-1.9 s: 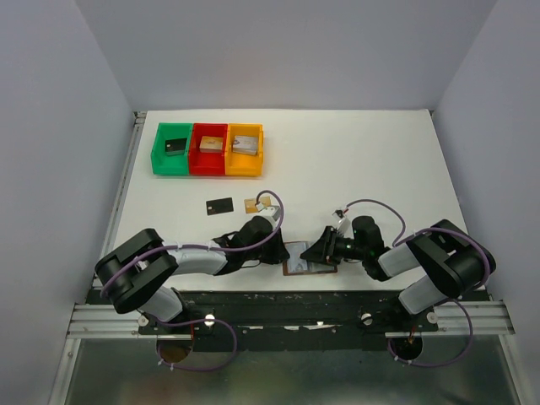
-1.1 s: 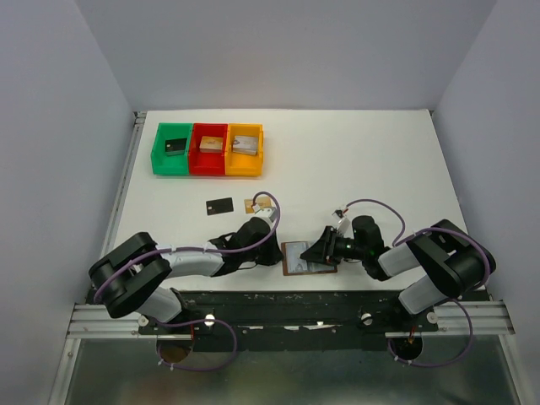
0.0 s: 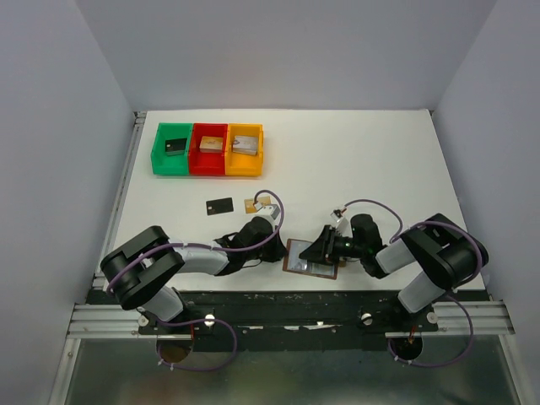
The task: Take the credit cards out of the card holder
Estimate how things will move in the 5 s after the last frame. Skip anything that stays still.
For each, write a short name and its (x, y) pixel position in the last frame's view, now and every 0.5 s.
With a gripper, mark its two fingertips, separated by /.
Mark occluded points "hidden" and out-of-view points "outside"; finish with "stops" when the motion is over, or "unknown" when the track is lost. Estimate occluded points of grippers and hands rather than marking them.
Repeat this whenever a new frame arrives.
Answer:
silver credit card: (300, 256) (302, 256) (304, 256) (305, 257) (307, 258) (310, 258) (312, 258) (313, 258) (315, 257) (318, 253) (321, 251)
robot's right gripper: (299, 255)/(303, 258) (299, 254)/(302, 257) (301, 254)/(304, 256) (303, 256)/(306, 258) (305, 257)/(308, 259) (307, 259)/(310, 260) (309, 258)/(312, 259) (311, 259)/(314, 259) (315, 258)/(315, 258) (318, 253)/(318, 253) (322, 250)/(322, 250)

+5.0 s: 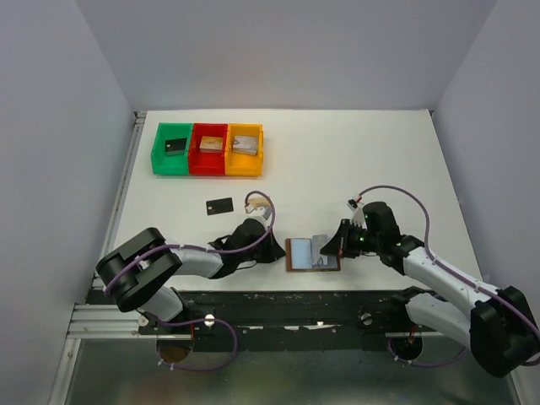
silver credit card: (321, 251) (320, 240) (307, 251) (302, 256) (300, 257) (291, 242) (280, 222) (279, 220) (281, 218) (295, 194) (295, 194)
robot's left gripper: (284, 251)/(284, 251) (277, 236)/(286, 237) (279, 232)/(286, 243) (283, 247)/(285, 257) (288, 257)/(288, 257) (276, 238)/(276, 238) (266, 223)/(266, 223) (266, 222)/(266, 222) (264, 219)/(266, 223) (223, 211)/(240, 213) (220, 228)/(239, 232)
robot's right gripper: (322, 250)/(322, 250) (325, 240)/(325, 240) (310, 255)/(310, 255) (303, 264)/(303, 264) (301, 265)/(301, 265) (309, 243)/(315, 238) (299, 233)/(303, 230) (294, 227)/(295, 226) (294, 226)/(294, 226) (302, 194)/(302, 194) (303, 195)/(303, 195)

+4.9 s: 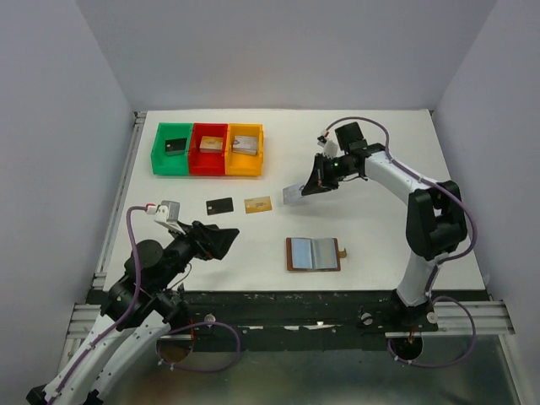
brown card holder: (313, 255) (313, 255) (313, 255) (313, 255) (313, 255) (313, 255) (313, 255) (313, 255) (309, 254) (301, 253) (299, 253)
robot's left gripper: (218, 226)/(237, 229) (229, 238)/(247, 241) (230, 239)/(247, 242) (230, 241)/(248, 243) (235, 241)/(254, 242) (272, 237)/(293, 240) (283, 239)/(303, 241) (286, 241)/(305, 243) (286, 240)/(307, 243) (291, 244)/(306, 245) (302, 244)/(314, 246)
robot's right gripper: (303, 194)/(303, 194) (302, 197)/(302, 197) (300, 199)/(301, 200) (301, 197)/(306, 199) (321, 195)/(329, 197) (334, 239)/(349, 239) (338, 250)/(353, 251) (341, 252)/(347, 253) (339, 251)/(339, 251) (330, 248)/(330, 248) (326, 248)/(326, 248)

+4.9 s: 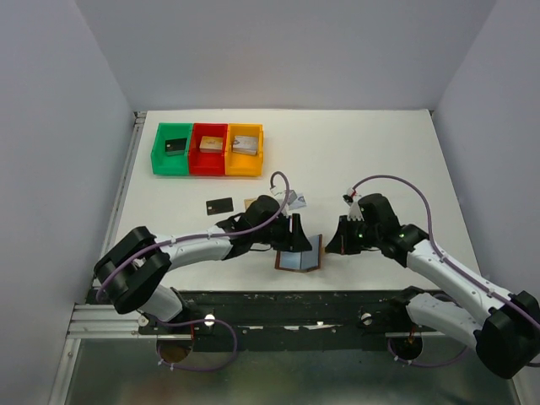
brown card holder: (300, 253) (299, 253) (298, 252) (298, 252) (298, 252) (299, 252) (305, 252) (309, 253) (314, 255) stops
robot's left gripper: (301, 246)/(311, 247) (300, 249)/(311, 252) (302, 249)/(313, 251) (300, 250)/(311, 252) (295, 246)/(307, 249) (292, 245)/(301, 247) (291, 246)/(300, 248) (291, 246)/(300, 248) (298, 245)/(307, 247) (305, 248)/(313, 251) (314, 247)/(321, 250)
robot's right gripper: (327, 249)/(327, 249) (324, 247)/(324, 247) (323, 247)/(323, 247) (323, 247)/(323, 247) (323, 247)/(323, 247) (327, 247)/(327, 247) (332, 251)/(337, 251) (334, 243)/(344, 244) (314, 244)/(323, 245) (314, 250)/(324, 252) (316, 258)/(328, 260)

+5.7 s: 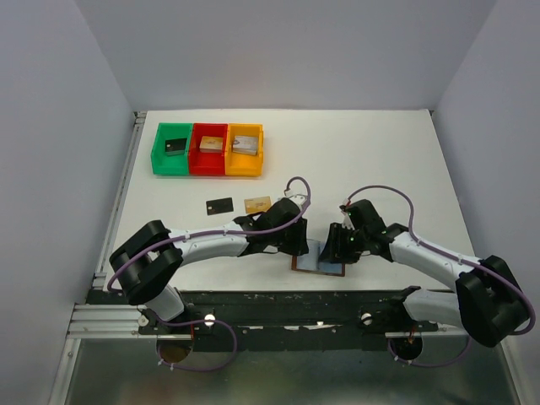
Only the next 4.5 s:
robot's left gripper: (303, 249)/(308, 250) (297, 250)/(305, 253) (294, 253)/(305, 257) (304, 253)/(313, 256) (306, 253)/(313, 255) (308, 253)/(317, 256) (314, 251)/(322, 254) (319, 252)/(324, 253) (324, 253)/(324, 253) (315, 251)/(315, 251)
robot's right gripper: (320, 258)/(330, 260) (324, 258)/(334, 260) (324, 258)/(334, 260) (324, 258)/(334, 260) (324, 258)/(335, 260) (327, 258)/(341, 261) stops

